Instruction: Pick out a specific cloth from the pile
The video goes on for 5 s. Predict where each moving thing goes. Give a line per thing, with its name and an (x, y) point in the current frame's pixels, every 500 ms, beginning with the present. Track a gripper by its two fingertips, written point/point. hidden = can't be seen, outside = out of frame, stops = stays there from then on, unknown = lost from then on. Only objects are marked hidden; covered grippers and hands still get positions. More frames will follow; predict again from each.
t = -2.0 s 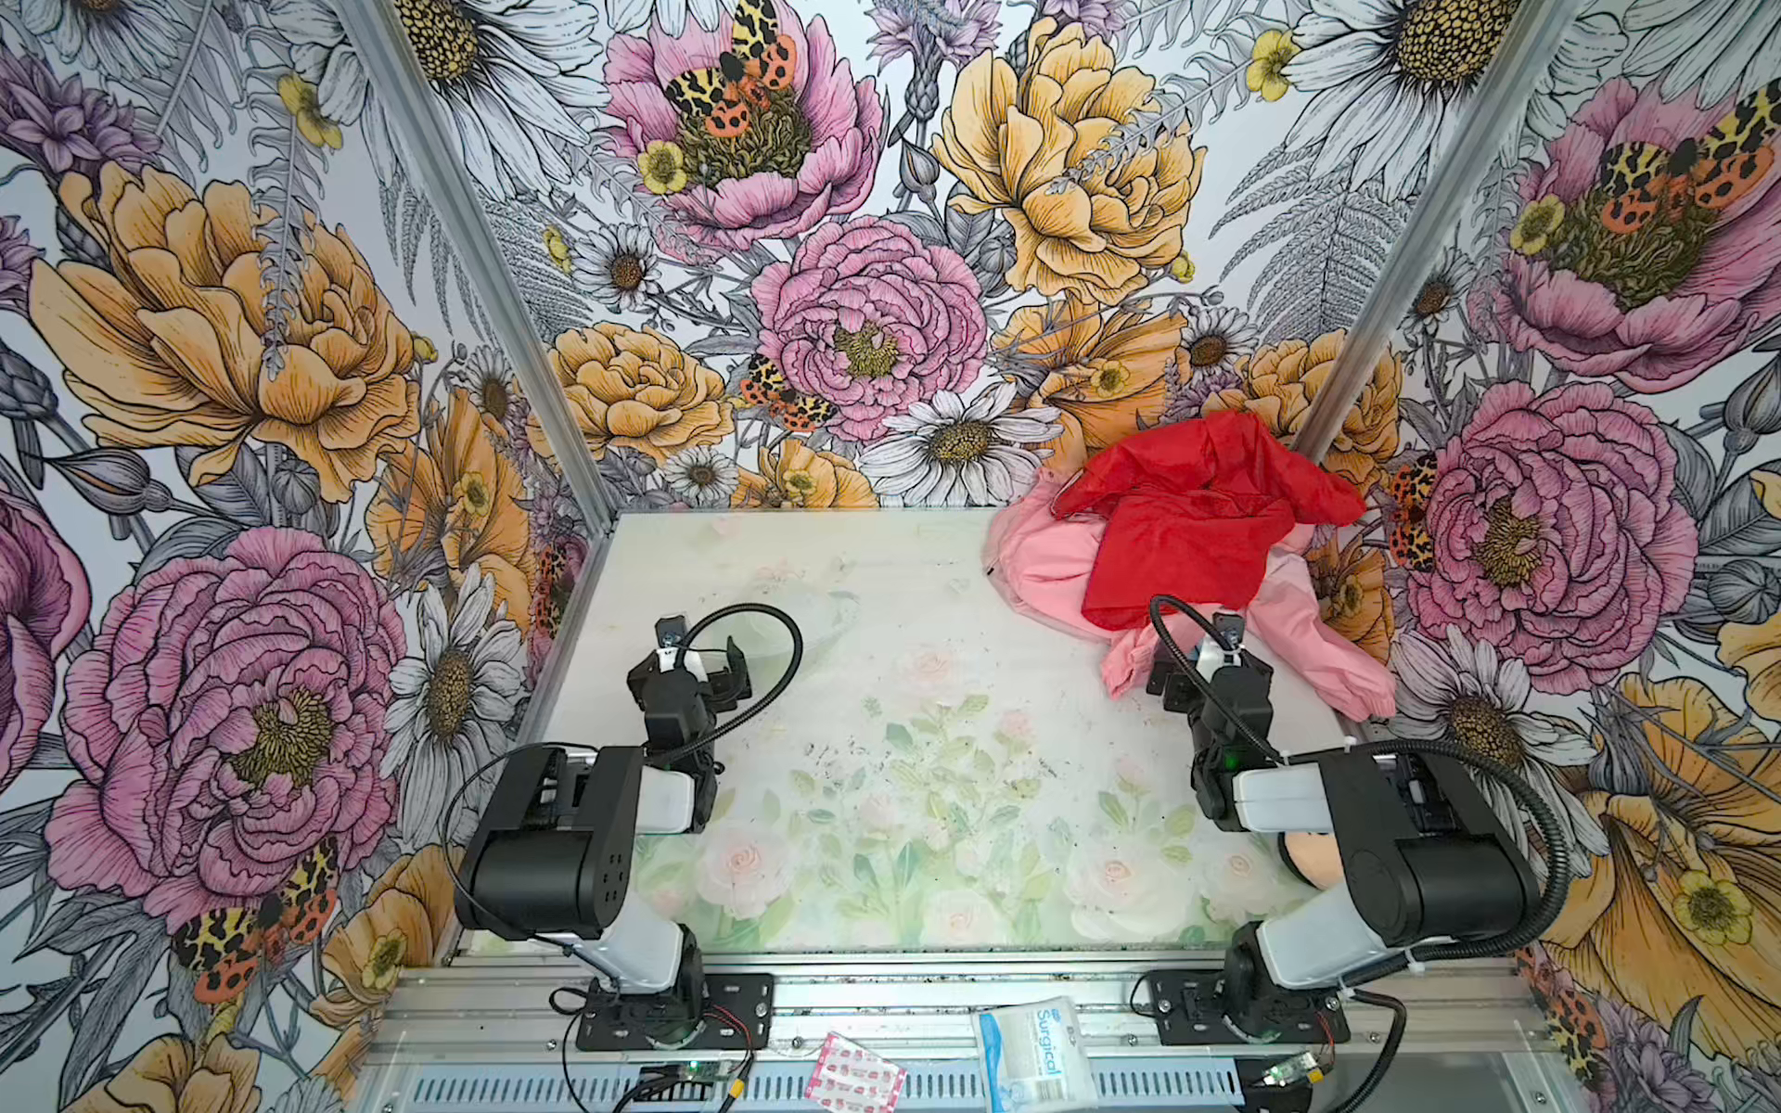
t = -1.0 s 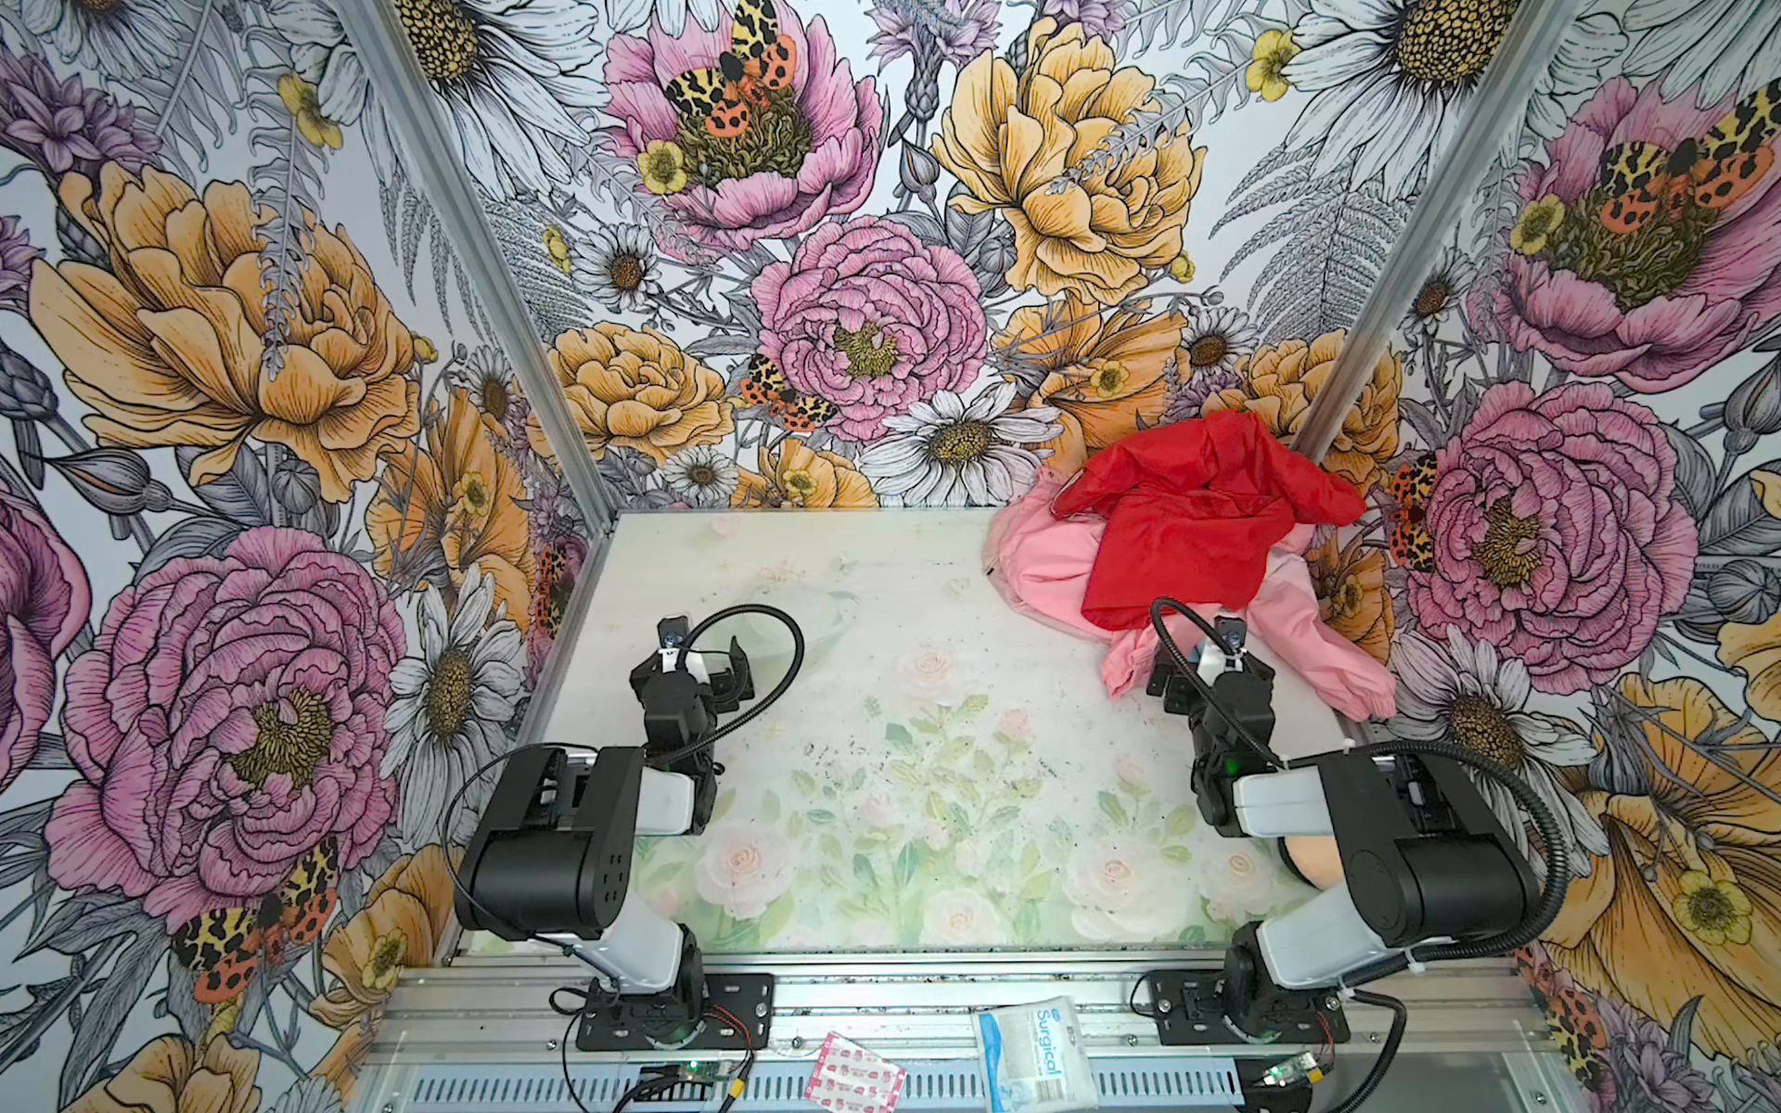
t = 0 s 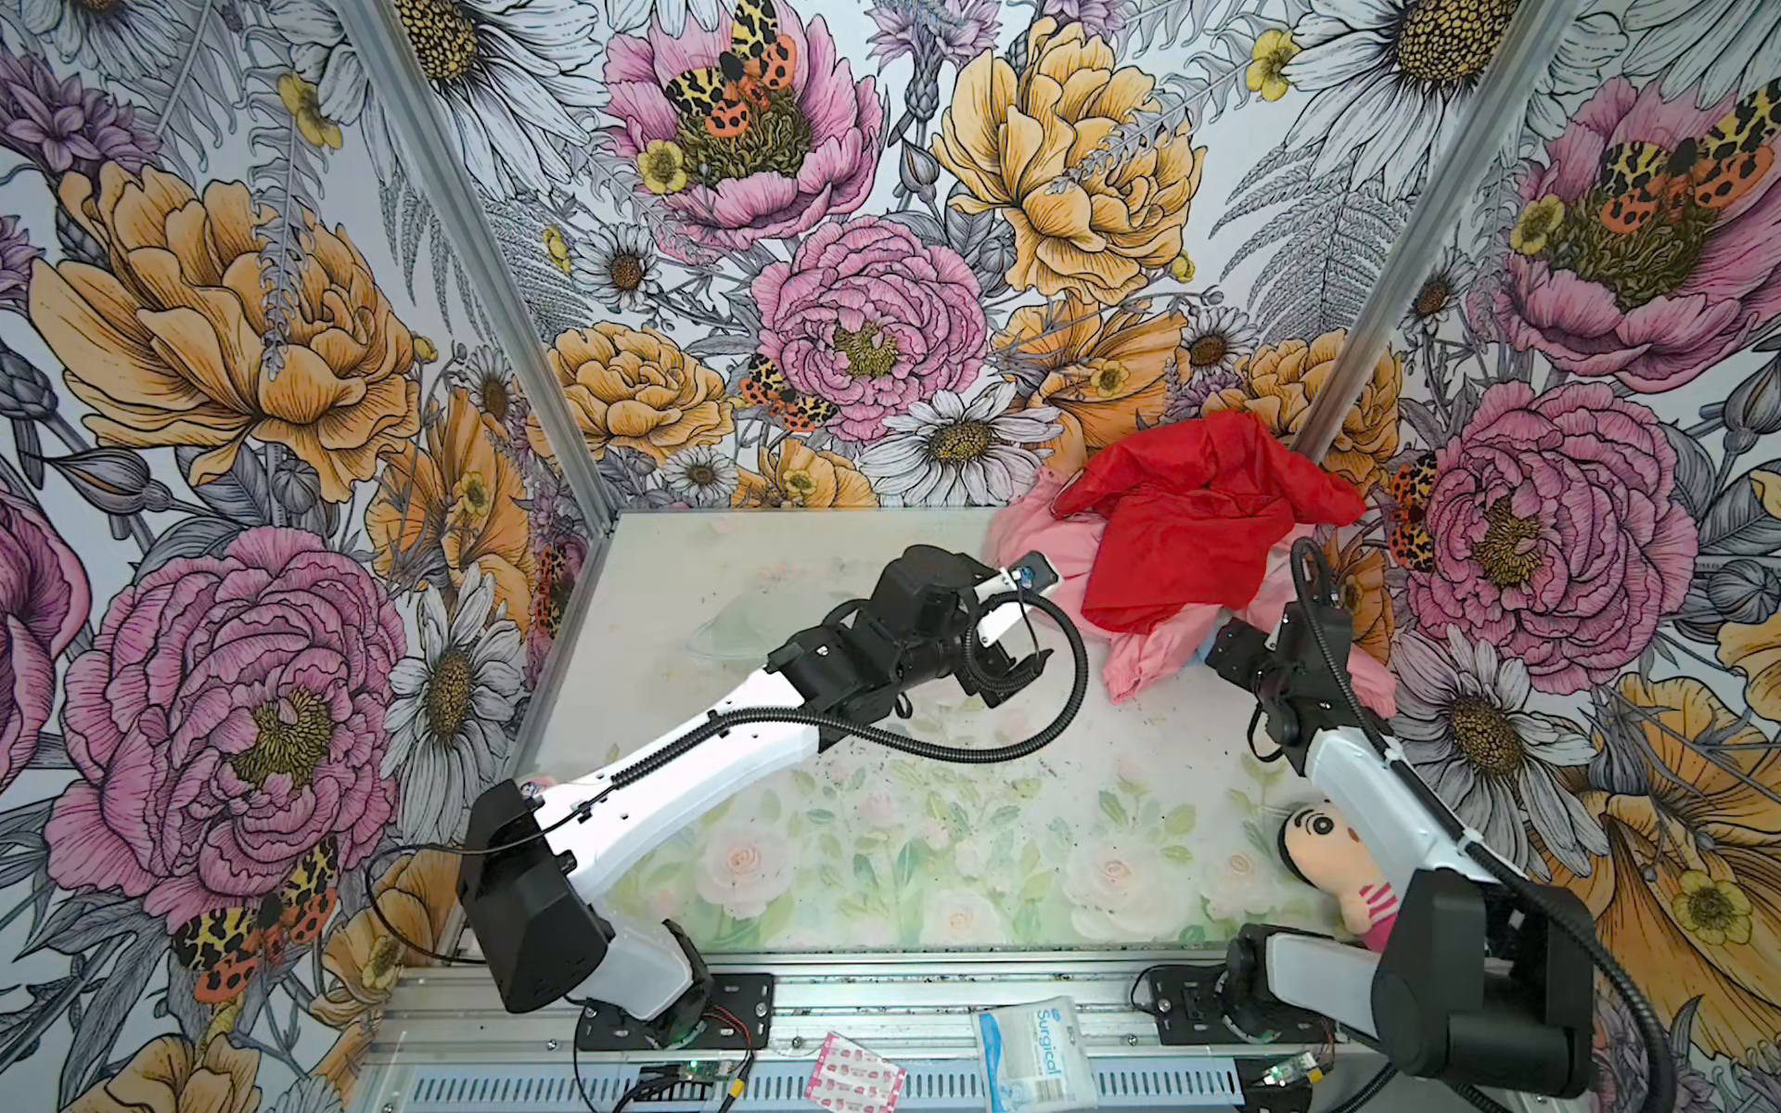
light blue cloth: (1208, 629) (1208, 629) (1208, 629) (1208, 629) (1208, 629) (1214, 528) (1061, 501) (849, 484) (807, 629) stops
robot's left gripper: (995, 576)/(1043, 649) (1004, 649)/(1035, 727) (1003, 645)/(1034, 723) (1001, 641)/(1033, 719) (1002, 641)/(1033, 719) (909, 548)/(966, 611) (804, 501)/(870, 546) (729, 480)/(803, 516) (679, 483)/(761, 500) (669, 642)/(724, 617) (710, 679)/(747, 652)
robot's right gripper: (1224, 632)/(1278, 660) (1225, 643)/(1243, 664) (1213, 637)/(1227, 658) (1204, 637)/(1214, 653) (1220, 623)/(1221, 624) (1235, 229)/(1236, 230) (1020, 190)/(1021, 191) (926, 225)/(926, 226) (862, 556)/(885, 570) (930, 612)/(972, 604) (923, 704)/(963, 689)

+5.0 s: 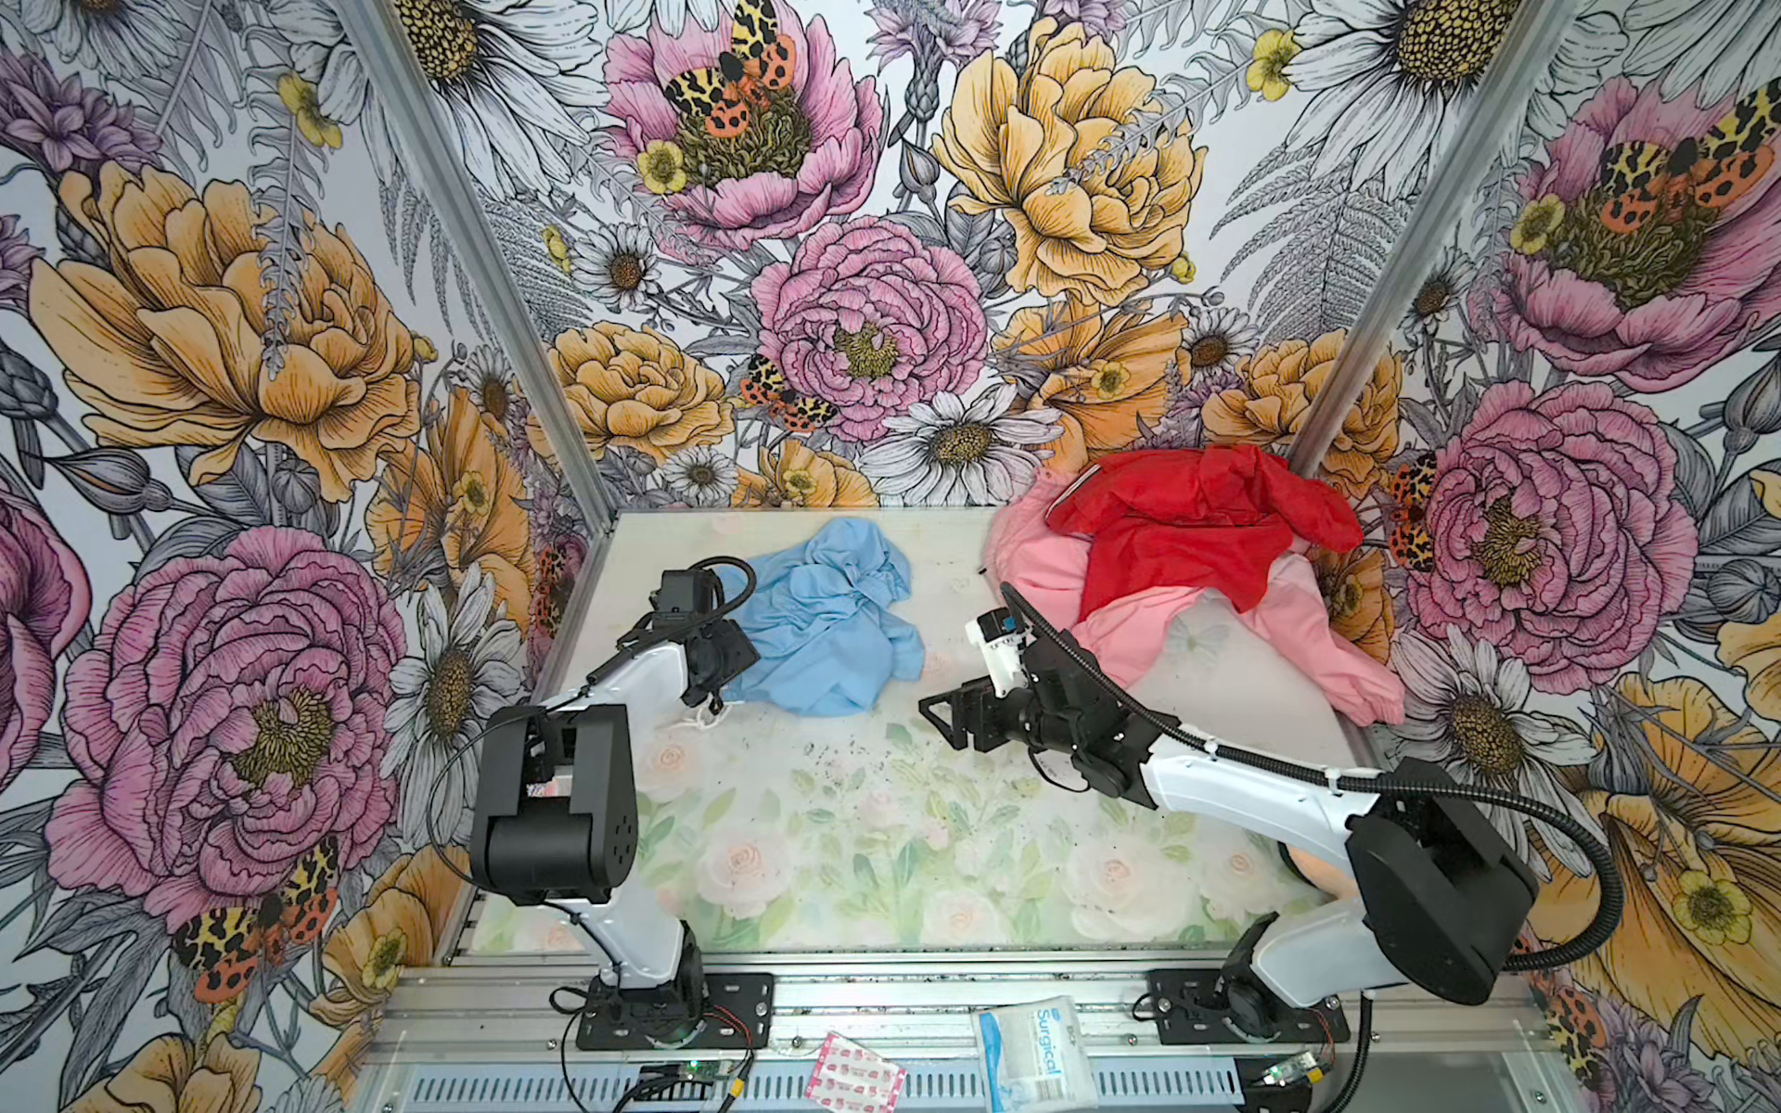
light blue cloth: (818, 626) (827, 618) (657, 544) (685, 564) (715, 607) (715, 651) (726, 654) (717, 663) (702, 658) (696, 655) (716, 646)
robot's left gripper: (710, 679)/(747, 652) (732, 596)/(734, 594) (583, 327)/(586, 325) (649, 392)/(652, 391) (615, 522)/(618, 521) (648, 557)/(650, 556) (770, 573)/(772, 572) (691, 641)/(718, 630) (708, 601)/(780, 599) (711, 650)/(774, 655) (735, 634)/(743, 632)
robot's right gripper: (923, 704)/(963, 689) (909, 675)/(948, 657) (915, 655)/(954, 638) (920, 653)/(958, 636) (923, 661)/(962, 646) (922, 665)/(960, 652) (920, 668)/(958, 655) (912, 676)/(948, 666) (911, 684)/(946, 674) (914, 697)/(950, 687) (918, 700)/(954, 691)

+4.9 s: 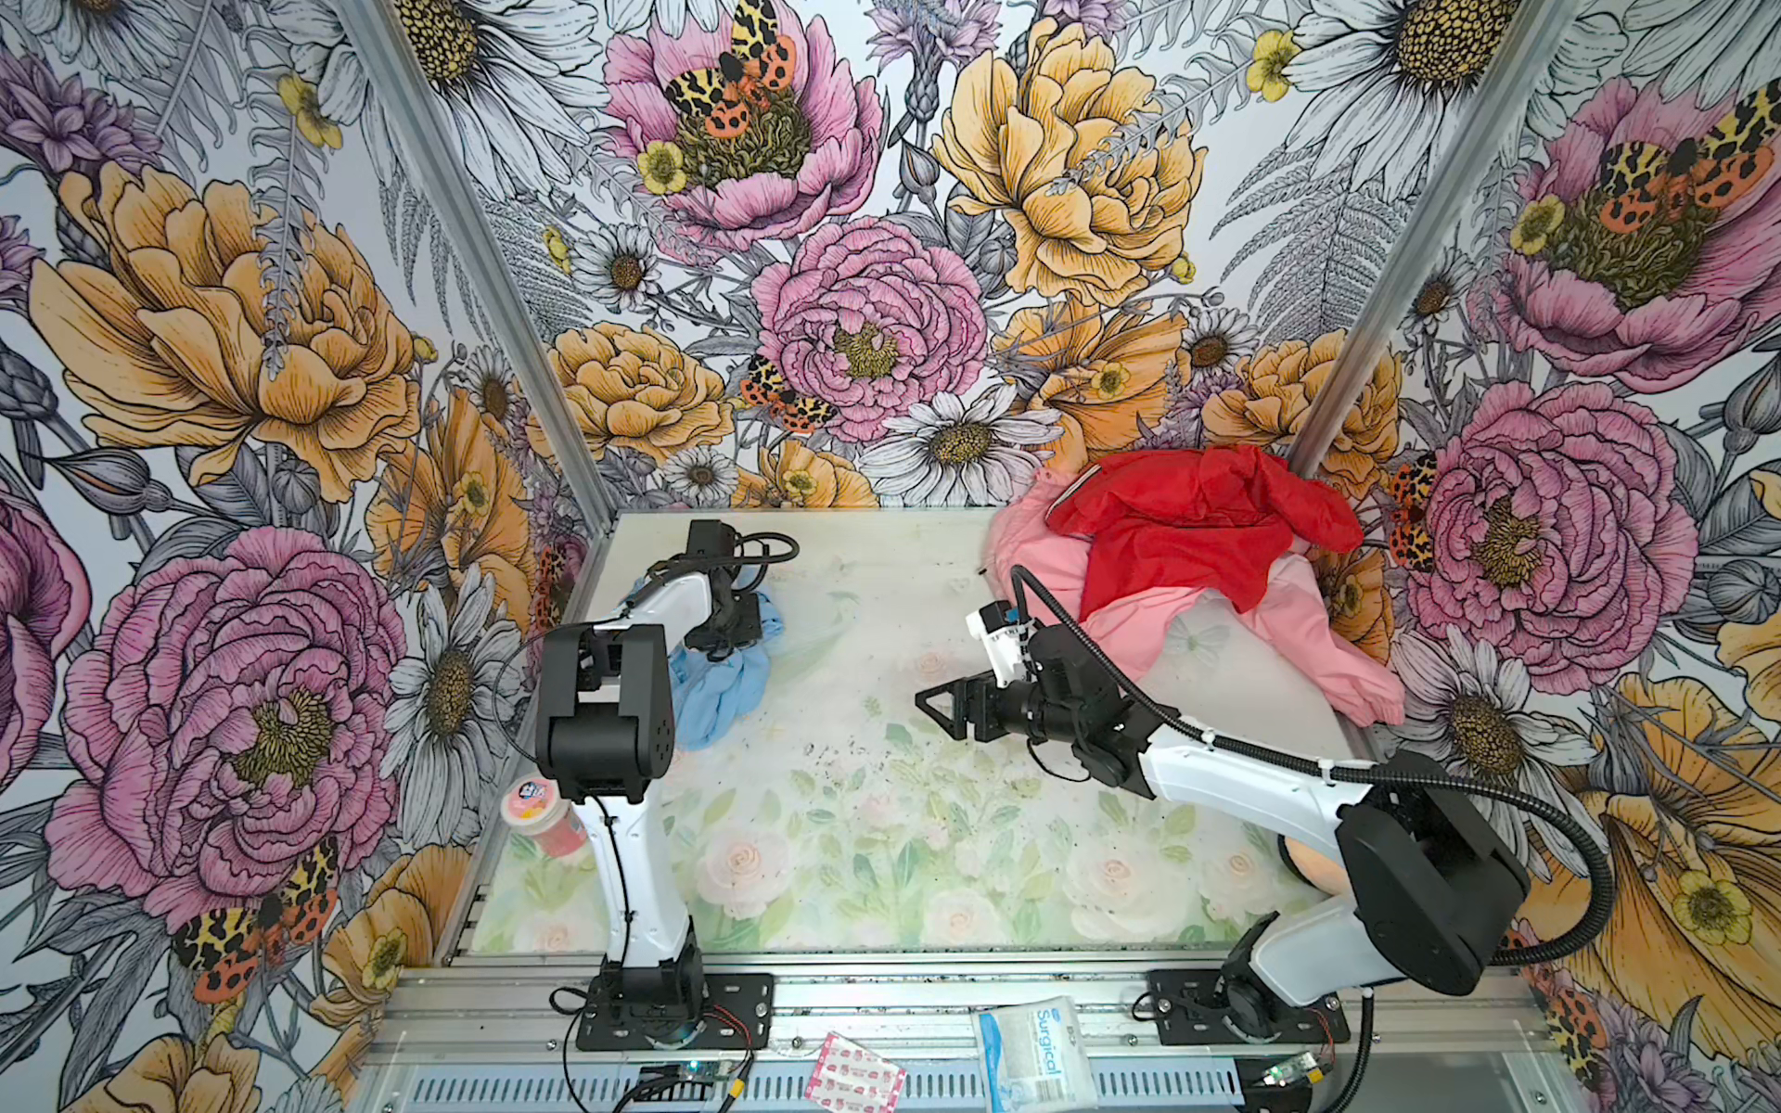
light blue cloth: (707, 659) (751, 593) (723, 593) (704, 597) (723, 593) (739, 584) (736, 583) stops
robot's left gripper: (732, 638)/(743, 637) (747, 568)/(753, 562) (687, 551)/(685, 544) (669, 584)/(674, 576) (706, 581)/(714, 576) (686, 584)/(738, 555) (667, 561)/(722, 530) (652, 630)/(728, 609) (622, 693)/(695, 668) (658, 653)/(729, 639) (656, 652)/(727, 638)
robot's right gripper: (917, 699)/(953, 690) (920, 699)/(956, 689) (920, 701)/(957, 691) (919, 704)/(956, 695) (926, 710)/(964, 700) (937, 705)/(977, 696) (954, 695)/(993, 688) (1108, 631)/(1164, 633) (1231, 675)/(1310, 709) (1214, 674)/(1291, 702) (1165, 654)/(1240, 664)

